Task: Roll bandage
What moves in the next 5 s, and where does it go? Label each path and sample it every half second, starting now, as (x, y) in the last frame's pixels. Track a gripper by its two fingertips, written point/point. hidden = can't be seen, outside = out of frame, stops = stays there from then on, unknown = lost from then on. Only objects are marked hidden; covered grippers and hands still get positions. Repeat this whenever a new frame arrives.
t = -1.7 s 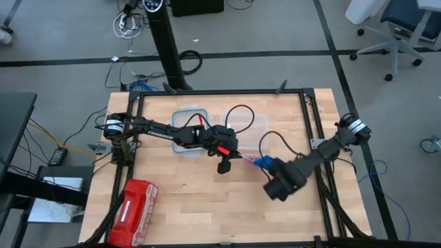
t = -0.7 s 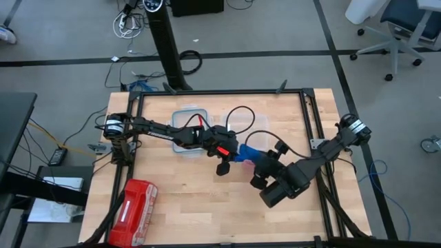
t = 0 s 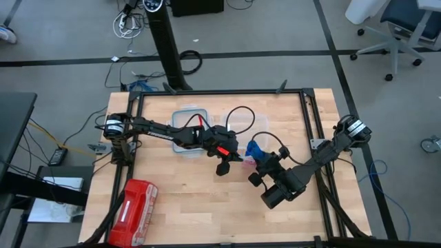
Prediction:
blue bandage: (256, 152) (252, 154) (248, 157) (244, 159) (243, 161) (240, 165) (256, 179) (267, 189) (272, 193) (276, 198) (280, 198)
robot's right gripper: (254, 155)/(258, 151) (244, 158)/(248, 154) (244, 163)/(248, 159) (242, 167)/(246, 162) (250, 173)/(254, 168) (245, 171)/(249, 166) (268, 200)/(271, 196) (289, 203)/(293, 198) (281, 201)/(288, 192) (267, 193)/(274, 185) (272, 197)/(277, 188)

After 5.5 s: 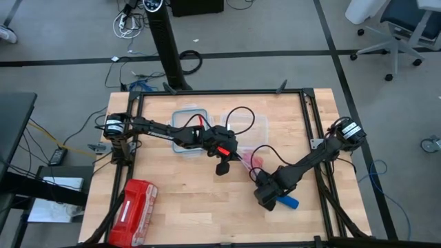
blue bandage: (280, 198) (280, 198) (280, 198) (280, 198) (277, 197) (261, 174) (257, 167) (254, 160) (251, 157) (248, 158) (246, 158)
robot's right gripper: (270, 194)/(274, 186) (276, 198)/(281, 189) (275, 200)/(281, 189) (276, 199)/(280, 192) (273, 196)/(275, 191) (262, 176)/(266, 171) (258, 178)/(261, 172) (254, 163)/(257, 157) (249, 158)/(252, 152) (248, 159)/(252, 153) (243, 164)/(247, 159)

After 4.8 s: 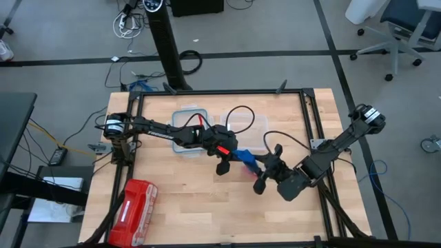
robot's right gripper: (246, 162)/(249, 156) (245, 159)/(249, 154) (245, 154)/(249, 149) (252, 157)/(256, 153) (253, 152)/(258, 148) (249, 154)/(253, 150) (247, 161)/(250, 156) (242, 158)/(246, 153) (244, 152)/(247, 148) (241, 150)/(244, 146) (243, 159)/(246, 154)

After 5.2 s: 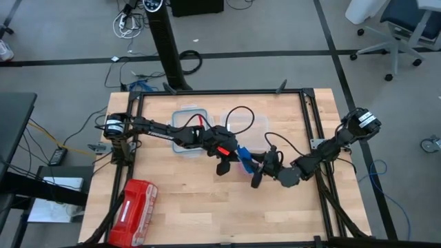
blue bandage: (245, 158) (242, 160) (242, 162) (244, 164) (251, 163) (255, 161) (254, 159) (251, 160) stops
robot's right gripper: (243, 159)/(246, 155) (243, 161)/(245, 156) (240, 167)/(243, 159) (248, 166)/(250, 157) (256, 172)/(258, 164) (260, 170)/(262, 161) (260, 170)/(262, 160) (255, 169)/(257, 158) (253, 166)/(255, 152) (250, 165)/(253, 147) (249, 165)/(251, 148)

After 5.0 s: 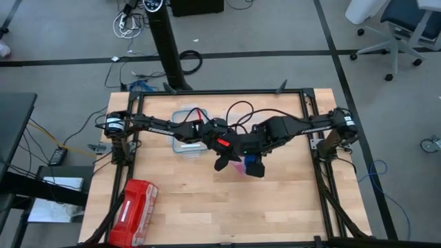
blue bandage: (249, 160) (249, 159) (251, 159) (253, 161) hidden (253, 165) (256, 164) (259, 163) (263, 164) (261, 163) (262, 167)
pink zip bag: (242, 167) (242, 166) (242, 165) (243, 165) (243, 165) (245, 164) (247, 164) stops
robot's left gripper: (241, 161)/(241, 161) (242, 160)/(242, 160) (242, 160)/(242, 160) (244, 159)/(244, 159) (244, 159)/(244, 159) (244, 159)/(244, 159) (244, 158)/(244, 158) (249, 153)/(249, 153) stops
robot's right gripper: (249, 165)/(251, 148) (248, 163)/(249, 153) (251, 160)/(251, 158) (253, 160)/(253, 160) (252, 158)/(252, 158) (254, 165)/(254, 165) (254, 166)/(254, 166) (261, 165)/(261, 165) (266, 165)/(266, 165) (264, 165)/(264, 165) (263, 170)/(263, 170)

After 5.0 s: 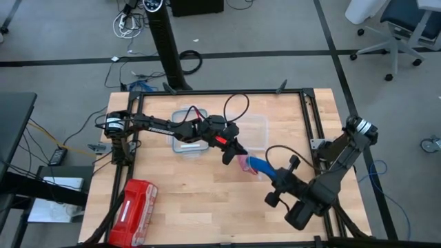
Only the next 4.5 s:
blue bandage: (262, 167) (258, 168) (254, 167) (250, 166) (247, 161) (250, 173) (251, 181) (249, 182) (246, 181) (244, 178)
pink zip bag: (249, 164) (248, 162) (246, 158) (243, 152) (242, 143) (241, 167) (240, 183) (241, 186) (242, 185) (244, 178)
clear plastic container: (245, 132) (245, 130) (245, 128) (246, 124) (248, 115) stops
robot's left gripper: (248, 153)/(248, 153) (248, 154)/(248, 154) (245, 156)/(245, 156) (243, 157)/(243, 157) (244, 158)/(244, 158) (243, 165)/(243, 165) (241, 180)/(241, 180) (244, 180)/(244, 180) (241, 175)/(241, 175) (244, 172)/(244, 172)
robot's right gripper: (263, 170)/(263, 170) (260, 173)/(260, 173) (256, 169)/(256, 169) (250, 175)/(250, 174) (247, 169)/(247, 169) (248, 176)/(248, 176) (251, 182)/(251, 182) (251, 184)/(251, 184) (244, 181)/(244, 181) (243, 188)/(243, 187)

